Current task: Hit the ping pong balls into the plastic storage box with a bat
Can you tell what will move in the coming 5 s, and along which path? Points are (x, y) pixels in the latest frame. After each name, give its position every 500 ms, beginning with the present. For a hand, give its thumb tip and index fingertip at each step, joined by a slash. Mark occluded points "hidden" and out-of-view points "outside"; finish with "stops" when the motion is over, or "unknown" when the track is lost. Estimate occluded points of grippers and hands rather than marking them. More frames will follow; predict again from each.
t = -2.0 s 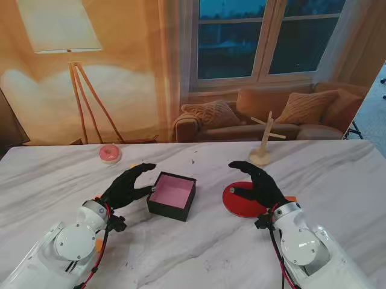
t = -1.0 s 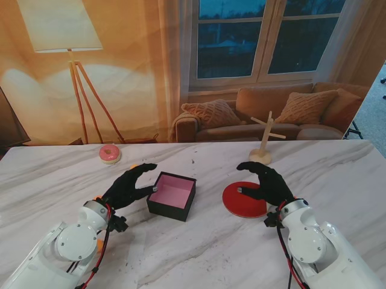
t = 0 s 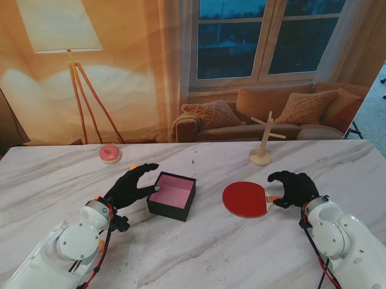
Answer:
right robot hand: (274, 202)/(269, 180) (280, 207)/(275, 188) (282, 206)/(278, 191) (284, 206)/(282, 194) (283, 204)/(282, 194) (281, 203)/(280, 194) (281, 202)/(280, 193) (284, 201)/(281, 192) (284, 200)/(281, 192) (283, 199)/(281, 191) (281, 196)/(280, 188)

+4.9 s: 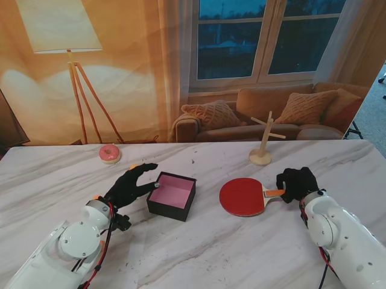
red ping pong bat: (251, 196) (250, 195) (248, 193) (245, 188) (240, 186) (235, 186) (230, 186) (226, 188) stops
right robot hand: (282, 196)/(280, 188) (280, 194)/(279, 186) (277, 190)/(276, 182) (271, 184)/(270, 176) (261, 178)/(260, 172) (249, 177)/(248, 173) (239, 178)/(238, 175) (231, 182)/(230, 177) (228, 181)/(227, 179) (227, 186)/(228, 181) (230, 191)/(226, 180)

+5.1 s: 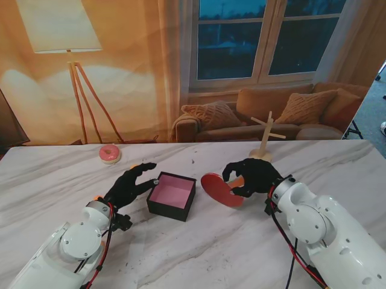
red ping pong bat: (225, 188) (224, 188) (227, 187) (229, 187) (233, 186) (237, 187) (236, 188) (234, 187) (232, 187) stops
right robot hand: (231, 191)/(226, 180) (232, 188)/(229, 182) (238, 194)/(232, 182) (243, 191)/(233, 181) (242, 187)/(238, 179) (243, 185)/(241, 177) (239, 184)/(238, 175) (236, 183)/(234, 173) (232, 184)/(231, 173) (230, 184)/(228, 177) (230, 183)/(228, 178)

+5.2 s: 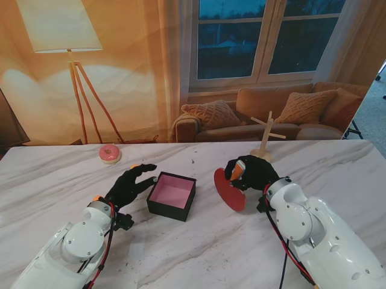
red ping pong bat: (232, 185) (234, 184) (235, 183) (237, 181) (241, 180) (242, 182) (240, 184) (236, 182) (231, 183) (229, 185) (228, 186)
left robot hand: (157, 179)/(156, 167) (157, 179)/(157, 167) (157, 179)/(156, 167) (157, 179)/(156, 167) (157, 179)/(156, 167) (157, 179)/(156, 167) (157, 179)/(156, 167) (157, 179)/(157, 168) (152, 180)/(151, 167) (138, 179)/(136, 165) (132, 175)/(132, 161)
right robot hand: (230, 183)/(228, 178) (232, 188)/(228, 180) (231, 188)/(227, 178) (232, 187)/(231, 177) (236, 183)/(236, 177) (237, 182)/(237, 176) (236, 181)/(237, 176) (233, 179)/(235, 175) (229, 179)/(231, 175) (227, 181)/(230, 176) (227, 183)/(229, 178)

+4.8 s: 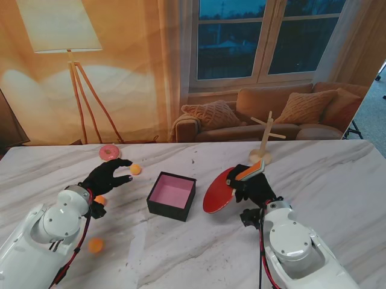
orange ping pong ball: (136, 169) (136, 169) (136, 169) (136, 169) (136, 170) (136, 172) (134, 173) (132, 171) (130, 170) (133, 165) (139, 157)
left robot hand: (132, 178)/(132, 163) (133, 171)/(132, 158) (139, 170)/(138, 157) (142, 171)/(141, 159) (142, 174)/(140, 164) (139, 179)/(140, 170) (137, 180)/(140, 173) (135, 179)/(138, 172) (132, 178)/(137, 172) (135, 173)/(140, 167) (140, 164)/(146, 158)

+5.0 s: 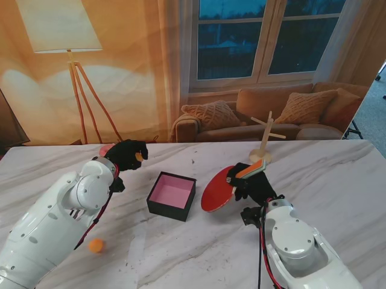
red ping pong bat: (227, 185) (226, 182) (221, 180) (225, 183) (227, 183) (225, 180) (221, 173) (225, 172) (229, 174) stops
orange ping pong ball: (139, 157) (151, 155) (163, 154) (177, 151) (189, 151) (199, 152) (176, 179) (180, 202) (182, 205) stops
left robot hand: (140, 164)/(146, 158) (153, 162)/(160, 157) (165, 161)/(172, 156) (180, 159)/(186, 153) (192, 158)/(198, 153) (202, 160)/(209, 154) (210, 162)/(216, 155) (197, 161)/(203, 154) (169, 167)/(174, 158) (145, 184)/(148, 170) (125, 198)/(128, 178)
right robot hand: (227, 180)/(230, 175) (226, 177)/(229, 172) (222, 176)/(224, 171) (224, 178)/(227, 173) (227, 179)/(229, 174) (226, 176)/(229, 171) (222, 169)/(225, 164) (225, 169)/(228, 164) (229, 171)/(232, 166) stops

